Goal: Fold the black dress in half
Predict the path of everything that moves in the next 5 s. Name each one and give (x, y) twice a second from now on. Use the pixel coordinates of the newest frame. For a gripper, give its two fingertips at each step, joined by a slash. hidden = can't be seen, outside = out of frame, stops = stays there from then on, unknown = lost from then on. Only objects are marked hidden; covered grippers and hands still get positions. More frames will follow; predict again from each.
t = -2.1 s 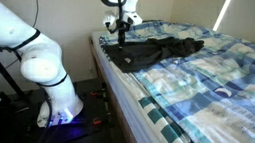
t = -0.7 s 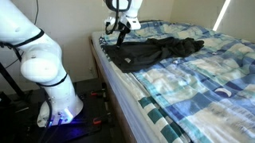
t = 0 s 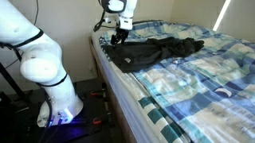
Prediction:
black dress: (150, 52) (150, 52) (150, 52) (150, 52) (150, 52) (151, 52) (152, 51) (154, 50) (154, 49) (154, 48) (157, 46)
gripper: (115, 49)/(122, 44) (112, 51)/(121, 48) (116, 58)/(124, 53) (119, 60)/(123, 57) (121, 59)/(121, 59) (122, 57)/(123, 57) (134, 44)/(134, 44) (141, 36)/(141, 36) (143, 35)/(143, 35) (149, 29)/(149, 29) (159, 26)/(159, 25)

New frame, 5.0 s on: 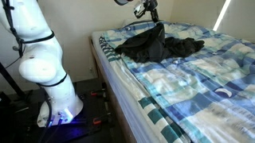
black dress: (157, 46) (160, 45) (162, 44) (167, 42) (169, 43) (168, 47) stops
gripper: (159, 26)/(159, 25) (163, 26)/(163, 26) (168, 25)/(168, 24) (181, 16)/(181, 15) (179, 20)/(179, 19) (183, 24)/(184, 19) (177, 15)/(182, 7) (158, 18)/(164, 12) (144, 26)/(153, 23) (139, 26)/(149, 23) (135, 30)/(144, 29)

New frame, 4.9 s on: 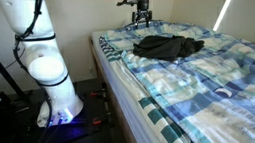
black dress: (168, 47) (168, 47) (168, 47) (168, 47) (168, 47) (168, 47) (169, 47) (170, 44) (170, 41) (171, 40) (172, 40)
gripper: (137, 29)/(147, 27) (126, 33)/(136, 33) (126, 46)/(136, 46) (127, 49)/(139, 49) (131, 52)/(137, 51) (135, 52)/(136, 52) (148, 38)/(149, 38) (165, 23)/(165, 23) (173, 15)/(173, 15) (173, 15)/(174, 14) (181, 15)/(181, 15)

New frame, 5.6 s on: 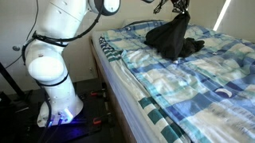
black dress: (174, 40) (173, 43) (173, 46) stops
gripper: (186, 15)/(187, 14) (184, 23)/(184, 22) (183, 24)/(188, 19) (177, 12)/(188, 3) (162, 8)/(173, 0) (152, 12)/(164, 8) (149, 17)/(160, 15) (149, 18)/(160, 16) (149, 24)/(160, 22) (145, 29)/(156, 27) (143, 34)/(154, 33)

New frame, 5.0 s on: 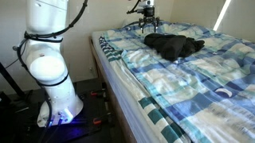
gripper: (143, 34)/(154, 33) (147, 37)/(158, 35) (153, 43)/(164, 40) (154, 44)/(164, 40) (154, 48)/(164, 43) (157, 49)/(167, 43) (158, 50)/(167, 44) (159, 50)/(168, 44) (162, 50)/(168, 46) (166, 49)/(167, 48) (161, 44)/(162, 43)

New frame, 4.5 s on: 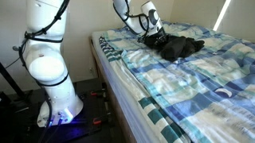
black dress: (175, 47) (172, 47) (165, 43) (156, 41) (154, 44) (154, 45) (153, 48) (143, 47) (137, 48) (135, 51) (135, 52)
gripper: (166, 49)/(167, 48) (161, 45)/(163, 44) (153, 32)/(154, 31) (146, 26)/(148, 26) (140, 30)/(142, 30) (140, 33)/(142, 32) (134, 38)/(136, 38) (124, 36)/(126, 36) (117, 35)/(119, 34) (117, 41)/(120, 42) (114, 42)/(124, 42)

